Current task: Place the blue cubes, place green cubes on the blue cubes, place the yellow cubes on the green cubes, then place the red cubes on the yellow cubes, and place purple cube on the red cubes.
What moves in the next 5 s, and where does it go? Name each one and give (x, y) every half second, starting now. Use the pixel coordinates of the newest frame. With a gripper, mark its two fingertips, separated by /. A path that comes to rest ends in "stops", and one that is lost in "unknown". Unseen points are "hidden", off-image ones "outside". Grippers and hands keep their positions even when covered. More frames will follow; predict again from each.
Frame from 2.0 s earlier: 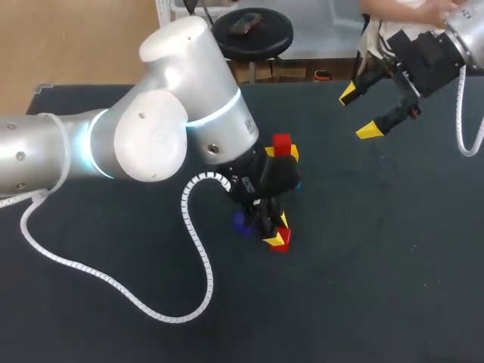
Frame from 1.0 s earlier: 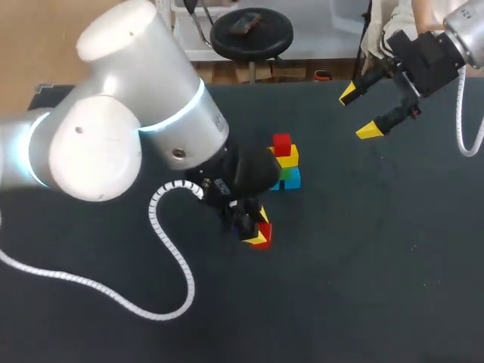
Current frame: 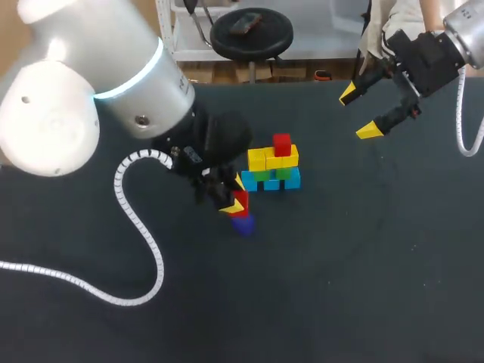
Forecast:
red cube: (238, 203) (240, 202) (241, 200) (239, 195) (227, 169) (236, 157) (245, 157) (250, 157) (257, 156) stops
robot's left gripper: (238, 194)/(237, 209) (241, 191)/(240, 205) (241, 191)/(240, 205) (240, 189)/(239, 204) (219, 156)/(220, 169) (234, 145)/(237, 158) (242, 148)/(246, 160) (242, 148)/(246, 160) (251, 143)/(256, 155) (252, 157)/(257, 169) (253, 147)/(258, 159)

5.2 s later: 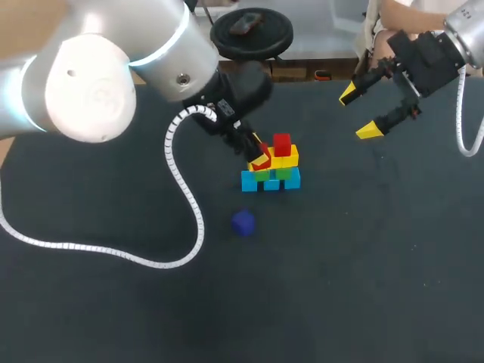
red cube: (261, 156) (262, 151) (264, 146) (266, 147) (265, 154) (266, 151) (264, 149) stops
robot's left gripper: (256, 148)/(261, 160) (259, 148)/(264, 159) (260, 141)/(264, 153) (264, 139)/(267, 150) (262, 146)/(264, 157) (264, 142)/(266, 153) (261, 141)/(263, 151) stops

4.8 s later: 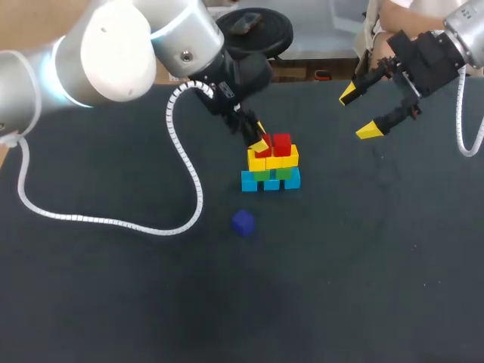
robot's left gripper: (261, 138)/(262, 148) (261, 139)/(263, 149) (261, 137)/(262, 146) (261, 136)/(263, 146) (262, 137)/(263, 146) (263, 137)/(264, 147) (262, 138)/(264, 147) (263, 137)/(265, 147) (263, 129)/(267, 149) (256, 99)/(263, 129) (245, 101)/(250, 138)

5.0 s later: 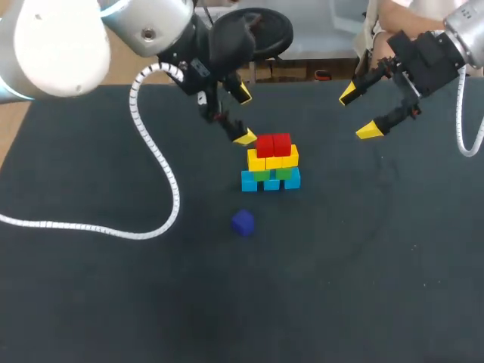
robot's left gripper: (245, 101)/(250, 138) (231, 127)/(239, 163) (251, 125)/(245, 172) (259, 138)/(242, 186) (260, 138)/(243, 186) (301, 168)/(270, 211) (264, 212)/(245, 255) (252, 223)/(232, 270) (261, 216)/(236, 255) (256, 219)/(230, 257) (263, 219)/(236, 254)

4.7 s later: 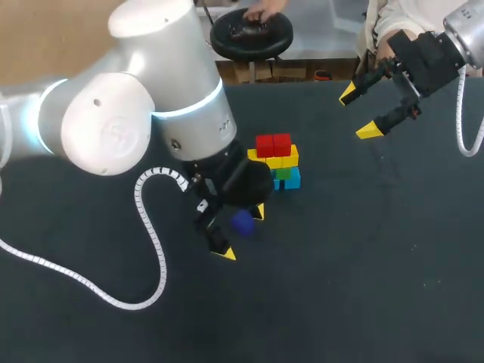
robot's left gripper: (257, 218)/(231, 255) (264, 218)/(237, 252) (261, 227)/(239, 255) (254, 234)/(238, 259) (254, 212)/(234, 248) (255, 207)/(236, 242) (254, 212)/(234, 245) (253, 213)/(234, 245) (252, 208)/(235, 241) (249, 209)/(233, 242) (249, 215)/(236, 240)

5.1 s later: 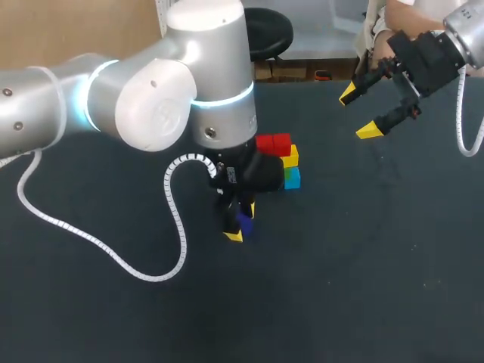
purple cube: (241, 225) (239, 241) (242, 248) (251, 249) (250, 253) (250, 253) (251, 254) (251, 254) (254, 247) (262, 224) (270, 207)
robot's left gripper: (248, 217)/(237, 238) (242, 233)/(240, 244) (244, 238)/(245, 250) (250, 241)/(253, 253) (248, 226)/(255, 262) (241, 235)/(244, 276) (243, 233)/(246, 272) (247, 239)/(249, 269) (253, 241)/(254, 254) (262, 214)/(262, 228) (272, 188)/(270, 202)

